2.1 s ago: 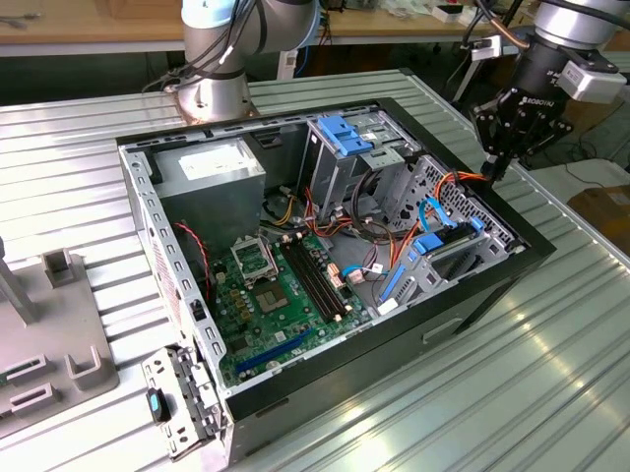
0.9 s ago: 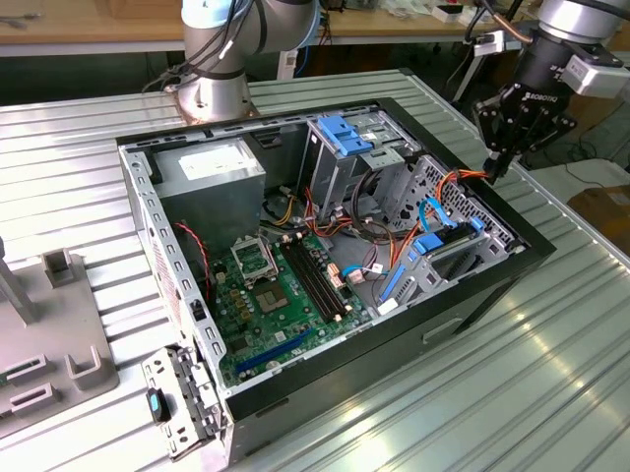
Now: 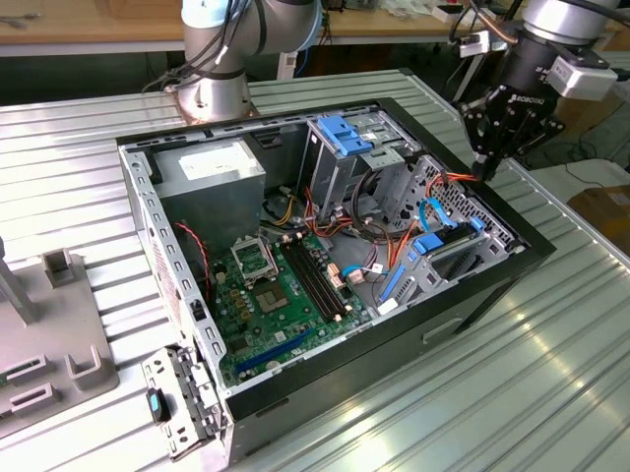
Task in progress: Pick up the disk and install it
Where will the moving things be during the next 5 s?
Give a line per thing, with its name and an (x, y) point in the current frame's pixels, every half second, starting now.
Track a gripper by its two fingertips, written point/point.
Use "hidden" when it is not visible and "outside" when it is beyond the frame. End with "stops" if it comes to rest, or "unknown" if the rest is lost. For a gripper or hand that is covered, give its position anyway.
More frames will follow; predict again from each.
black SATA power connector with orange wires: (477, 179) (468, 182) (460, 185) (451, 187) (450, 187) stops
gripper: (483, 173)/(487, 173) (470, 177)/(475, 177) (460, 180)/(465, 180) (455, 181)/(459, 182) (454, 182)/(459, 183) (451, 185)/(456, 186) (451, 186)/(456, 187) (450, 187)/(455, 188) (448, 189)/(453, 190) (444, 191)/(449, 193) (443, 192)/(447, 194)

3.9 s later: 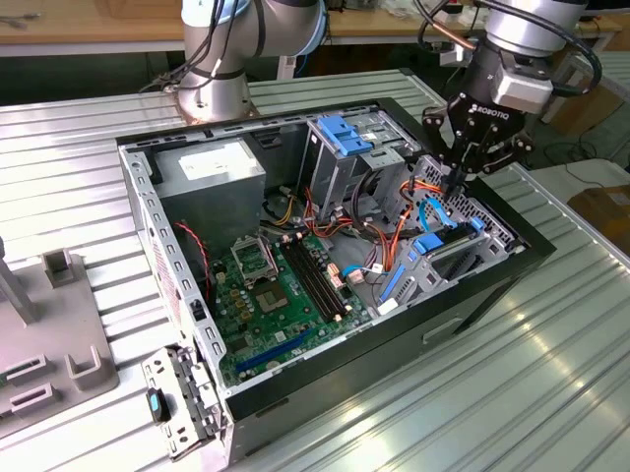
gripper: (448, 188)/(453, 190) (445, 191)/(450, 192) (443, 192)/(447, 194) (444, 192)/(449, 194) (452, 190)/(457, 192) (459, 188)/(463, 190) stops

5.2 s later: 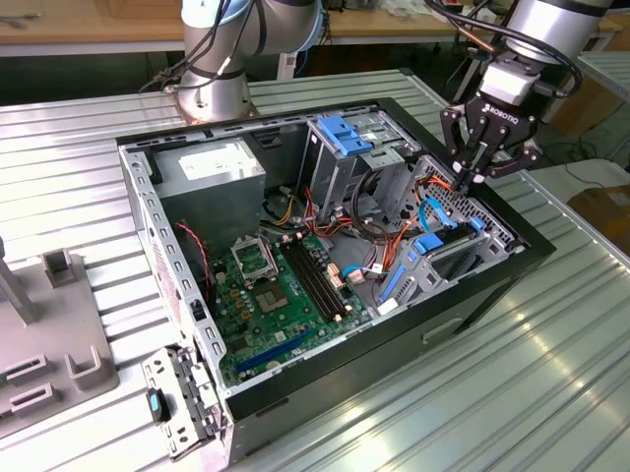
black SATA power connector with orange wires: (456, 190) (455, 187) (455, 185) (455, 183) (456, 180) (463, 177) (469, 173) (469, 173) (467, 175) (466, 176) (463, 178)
gripper: (460, 187)/(464, 190) (460, 188)/(464, 190) (459, 186)/(463, 189) (457, 176)/(461, 179) (460, 171)/(464, 174) (466, 167)/(470, 170) (474, 166)/(478, 168) (477, 166)/(481, 169) (476, 167)/(480, 170) (475, 170)/(479, 172) (469, 172)/(473, 175)

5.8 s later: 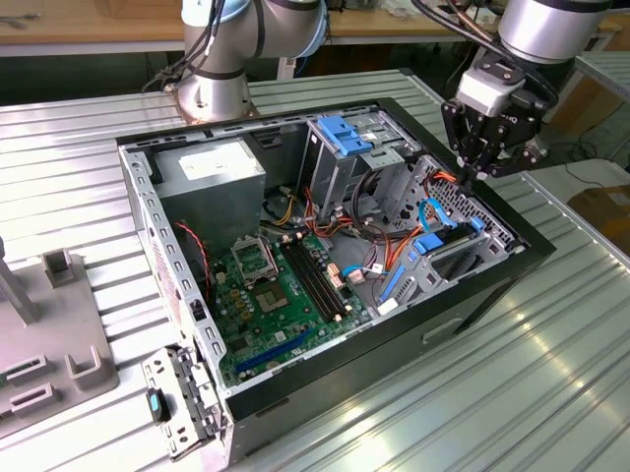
black SATA power connector with orange wires: (460, 184) (460, 186) (460, 190) (462, 196) (463, 202) (463, 206) (463, 208) (462, 211) (461, 213) stops
gripper: (466, 180)/(470, 182) (466, 182)/(470, 185) (468, 187)/(472, 189) (471, 194)/(475, 197) (472, 198)/(476, 201) (470, 201)/(474, 204) (470, 203)/(474, 206) (470, 205)/(473, 208) (470, 209)/(474, 212) stops

